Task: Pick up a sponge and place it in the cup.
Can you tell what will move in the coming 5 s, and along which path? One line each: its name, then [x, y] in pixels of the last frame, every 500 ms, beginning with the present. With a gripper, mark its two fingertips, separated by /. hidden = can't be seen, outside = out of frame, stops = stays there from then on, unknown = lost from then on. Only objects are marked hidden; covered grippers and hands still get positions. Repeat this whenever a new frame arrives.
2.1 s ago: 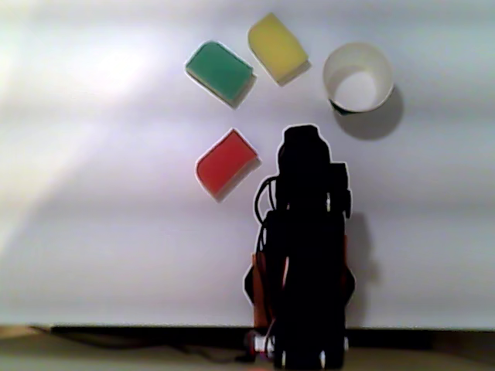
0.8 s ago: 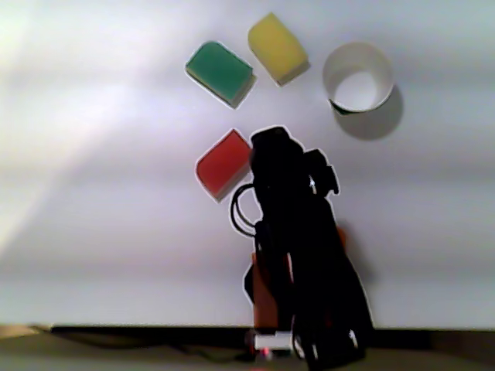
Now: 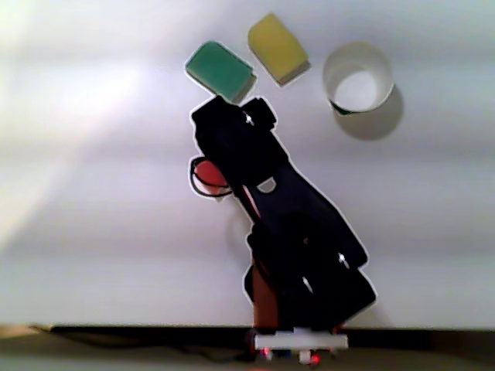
red sponge: [227, 164] [227, 164] [227, 164] [227, 162] [217, 147] [206, 129] [226, 126] [280, 92] [336, 59] [356, 51] [354, 64]
black robot gripper: [214, 122]/[220, 132] [218, 138]/[237, 166] [213, 136]/[241, 177] [215, 143]/[237, 176] [210, 131]/[227, 162] [203, 111]/[216, 145] [225, 107]/[235, 142] [279, 74]/[286, 109] [330, 42]/[344, 76] [348, 35]/[365, 67] [346, 47]/[364, 80]

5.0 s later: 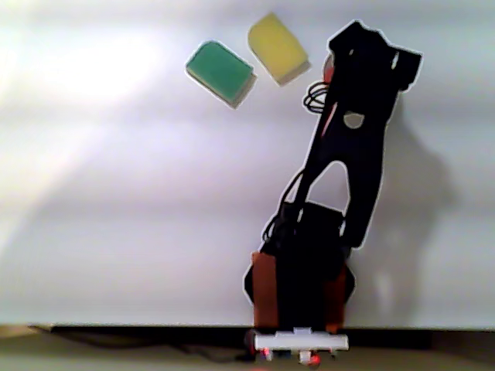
red sponge: [354, 64] hidden hidden [349, 83] stops
black robot gripper: [346, 48]/[364, 80] [352, 33]/[371, 78] [343, 34]/[363, 80] [313, 87]/[326, 119] [305, 116]/[312, 138] [293, 126]/[297, 141] [287, 131]/[290, 142] [288, 131]/[291, 141] [293, 132]/[294, 141] stops

